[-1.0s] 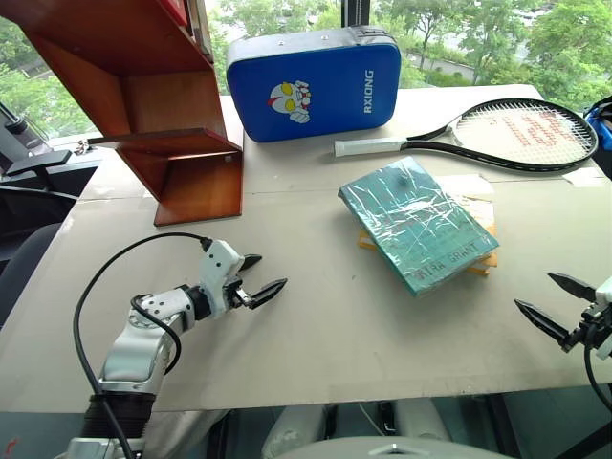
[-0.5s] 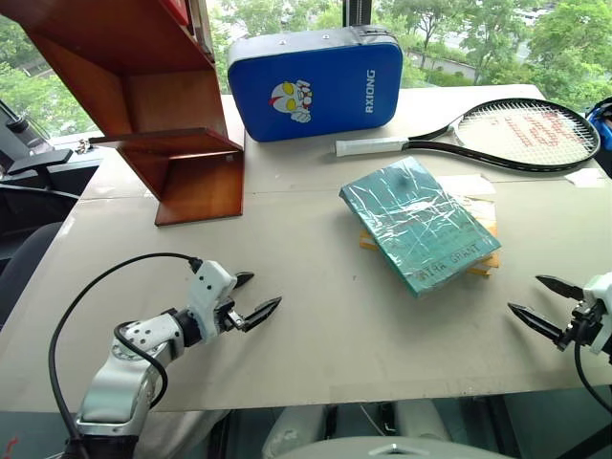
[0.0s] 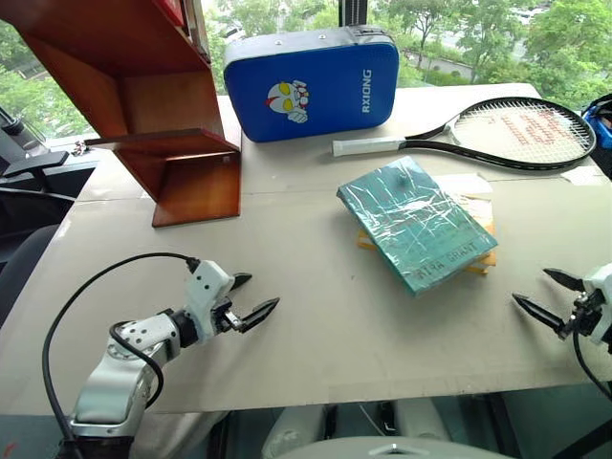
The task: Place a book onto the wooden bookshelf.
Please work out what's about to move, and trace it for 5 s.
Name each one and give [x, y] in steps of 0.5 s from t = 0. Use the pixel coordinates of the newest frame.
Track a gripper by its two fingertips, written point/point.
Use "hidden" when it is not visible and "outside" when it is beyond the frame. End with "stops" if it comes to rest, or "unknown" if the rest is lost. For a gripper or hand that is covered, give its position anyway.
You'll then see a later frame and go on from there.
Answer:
teal plastic-wrapped book: [416, 224] [416, 224] [409, 221] [413, 221] [405, 228] [411, 228] [415, 214] [399, 133] [343, 71] [233, 90] [155, 110]
left gripper: [252, 274]/[280, 298] [275, 233]/[294, 271] [286, 224]/[303, 264] [286, 226]/[303, 266] [301, 233]/[323, 262] [364, 263]/[374, 259] [380, 238]/[393, 229] [351, 184]/[359, 186] [268, 108]/[276, 107] [179, 112]/[178, 96] [111, 122]/[104, 99]
right gripper: [543, 269]/[512, 294] [541, 182]/[514, 185] [507, 186]/[500, 185] [458, 205]/[460, 202] [457, 202]/[454, 208] [523, 234]/[500, 273] [527, 242]/[498, 281] [527, 204]/[500, 240] [508, 146]/[487, 183] [494, 116]/[474, 152] [483, 105]/[465, 137]

